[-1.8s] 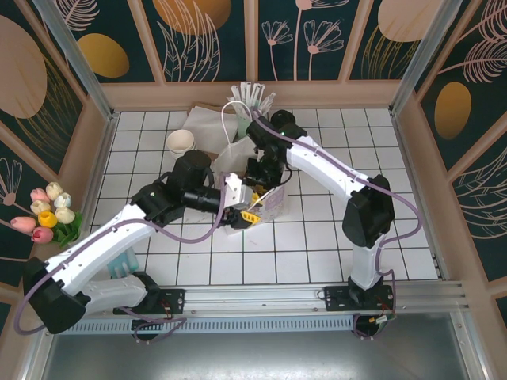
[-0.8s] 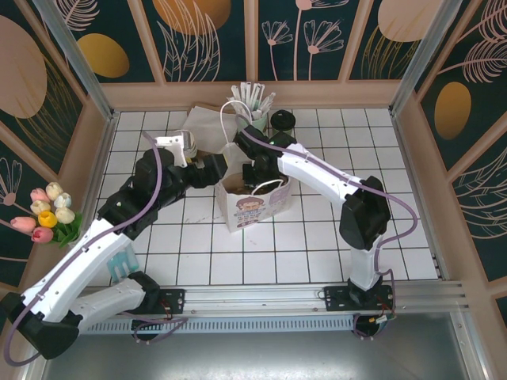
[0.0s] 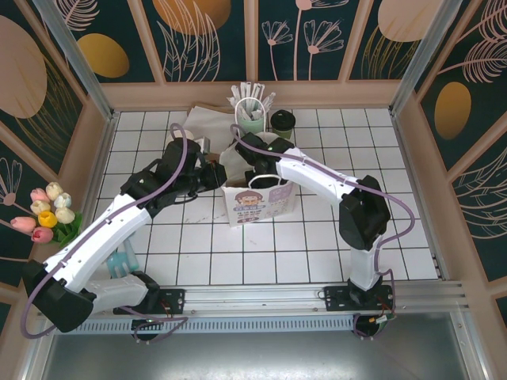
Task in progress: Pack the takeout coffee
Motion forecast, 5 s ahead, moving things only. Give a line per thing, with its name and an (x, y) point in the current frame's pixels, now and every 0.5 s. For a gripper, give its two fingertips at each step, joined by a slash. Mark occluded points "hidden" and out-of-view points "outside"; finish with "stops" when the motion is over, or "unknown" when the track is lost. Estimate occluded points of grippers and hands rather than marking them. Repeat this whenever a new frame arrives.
robot's left gripper: (222, 174)/(224, 173) (230, 175)/(233, 174) (216, 159)/(235, 158) (223, 159)/(223, 159) (227, 164)/(228, 164) stops
robot's right gripper: (258, 191)/(265, 189) (257, 190)/(264, 190) (254, 190)/(262, 190) (254, 194)/(261, 193) (253, 188)/(261, 188) (250, 189)/(267, 191) (243, 186)/(268, 184) (256, 191)/(257, 191) (261, 200)/(261, 200) (264, 201)/(264, 200) (260, 203)/(261, 202)

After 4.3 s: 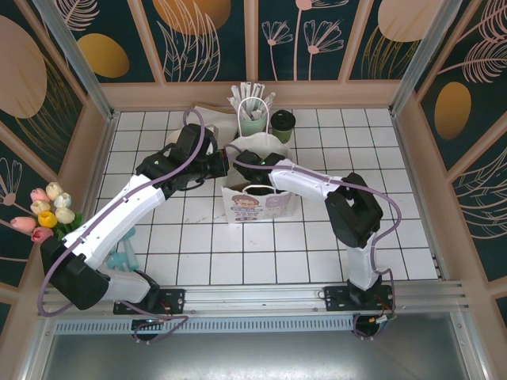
white printed paper bag: (259, 179) (258, 179) (258, 179) (258, 181) (259, 183) (260, 185) (263, 189) (265, 189) (264, 181) (257, 170) (249, 169)
brown cardboard cup carrier: (257, 194) (257, 194) (256, 193) hidden hidden hidden (260, 200) (262, 200) (260, 196) (253, 188) (247, 185)
robot's left gripper: (225, 163)/(225, 163) (225, 163)/(226, 163) (225, 163)/(225, 163) (225, 162)/(225, 162) (225, 163)/(225, 163) (226, 164)/(227, 164) (230, 162)/(231, 162) (235, 163)/(235, 163) (235, 153)/(239, 154) (174, 129)/(205, 125) (136, 152)/(165, 135)
robot's right gripper: (267, 199)/(267, 199) (260, 203)/(261, 203) (258, 202)/(262, 200) (249, 181)/(262, 176) (242, 167)/(269, 158) (264, 154)/(289, 143) (280, 153)/(299, 137) (282, 162)/(292, 149) (282, 158)/(283, 157) (279, 152)/(280, 152) (271, 167)/(271, 167)

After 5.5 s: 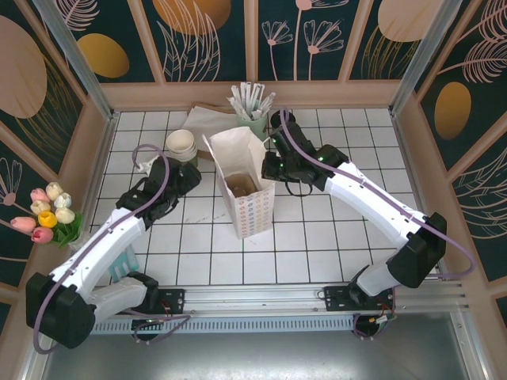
white printed paper bag: (244, 180) (233, 176) stops
brown cardboard cup carrier: (245, 194) (235, 189) stops
robot's left gripper: (168, 189)/(191, 172) (182, 196)/(203, 180) (180, 193)/(201, 176) (179, 193)/(200, 175) (185, 204)/(205, 186) (187, 205)/(206, 187) (179, 199)/(198, 179) (181, 199)/(199, 180) (181, 198)/(200, 179) (181, 198)/(200, 179) (179, 194)/(197, 174)
robot's right gripper: (266, 169)/(268, 169) (250, 169)/(254, 170) (239, 166)/(259, 168) (252, 149)/(283, 148) (297, 116)/(328, 122) (321, 124)/(346, 131) (291, 121)/(310, 121) (277, 123)/(295, 120) (271, 127)/(290, 122) (272, 125)/(289, 121) (277, 132)/(293, 129)

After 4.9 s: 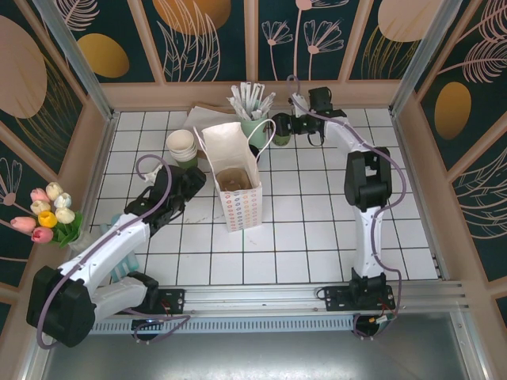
green coffee cup with black lid: (281, 129) (289, 148) (290, 174) (294, 188) (296, 192) stops
robot's right gripper: (275, 128)/(291, 125) (284, 146)/(301, 144) (284, 171)/(302, 169) (288, 190)/(307, 188) (288, 192)/(312, 190) (292, 180)/(318, 183) (289, 181)/(318, 184) (286, 180)/(315, 181) (287, 189)/(316, 189) stops

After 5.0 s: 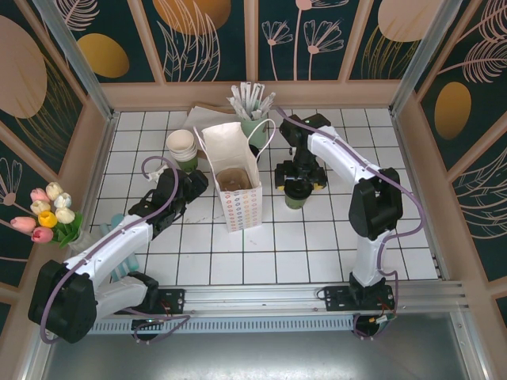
white printed paper bag: (234, 176) (234, 176) (234, 176) (234, 176) (234, 176) (234, 176) (234, 176) (234, 176) (234, 176) (235, 173) (226, 165)
brown cardboard cup carrier: (236, 188) (236, 188) (236, 188) (236, 188) (236, 188) (236, 188) (236, 188) (236, 188) (236, 188) (238, 186) (224, 175)
green coffee cup with black lid: (297, 192) (298, 192) (298, 192) (298, 192) (298, 192) (300, 192) (302, 191) (303, 191) (303, 192) (303, 188) (301, 179)
robot's left gripper: (179, 195)/(200, 178) (179, 196)/(200, 180) (179, 196)/(200, 180) (179, 197)/(200, 180) (179, 197)/(200, 180) (178, 196)/(198, 179) (164, 161)/(186, 145) (186, 99)/(214, 107) (216, 107)/(229, 126) (222, 128)/(223, 130) (202, 130)/(202, 130)
robot's right gripper: (284, 189)/(313, 189) (286, 191)/(314, 190) (286, 193)/(315, 192) (285, 190)/(313, 190) (286, 191)/(315, 191) (289, 191)/(314, 190) (295, 187)/(320, 187) (292, 192)/(318, 193) (293, 192)/(319, 194) (292, 188)/(317, 190) (291, 180)/(317, 182)

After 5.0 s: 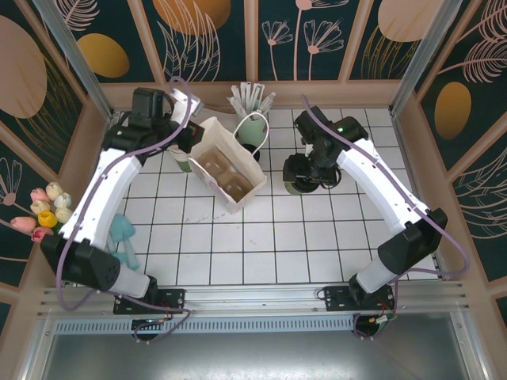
white printed paper bag: (226, 165) (213, 167) (221, 170) (222, 172) (222, 173) (226, 172) (232, 177) (242, 182) (248, 187) (251, 191) (249, 193)
brown cardboard cup carrier: (224, 175) (212, 180) (215, 180) (218, 181) (219, 181) (221, 182) (231, 190) (241, 196) (246, 200) stops
green coffee cup with black lid: (301, 179) (294, 169) (291, 158) (262, 162) (253, 164) (267, 166) (247, 169) (242, 172) (246, 174) (249, 175) (253, 182)
robot's left gripper: (203, 131)/(203, 131) (186, 135)/(187, 135) (202, 139)/(202, 139) (206, 138)/(206, 138) (211, 141)/(211, 141) (210, 137)/(210, 137) (215, 140)/(215, 140) (217, 150)/(217, 150) (220, 156)/(220, 156) (222, 162)/(222, 162) (220, 161)/(220, 160)
robot's right gripper: (291, 180)/(317, 182) (285, 169)/(311, 172) (285, 159)/(311, 162) (259, 162)/(284, 161) (244, 168)/(269, 166) (275, 172)/(301, 172) (234, 171)/(261, 167) (227, 178)/(254, 173) (242, 183)/(267, 177) (241, 172)/(267, 167) (246, 191)/(270, 182)

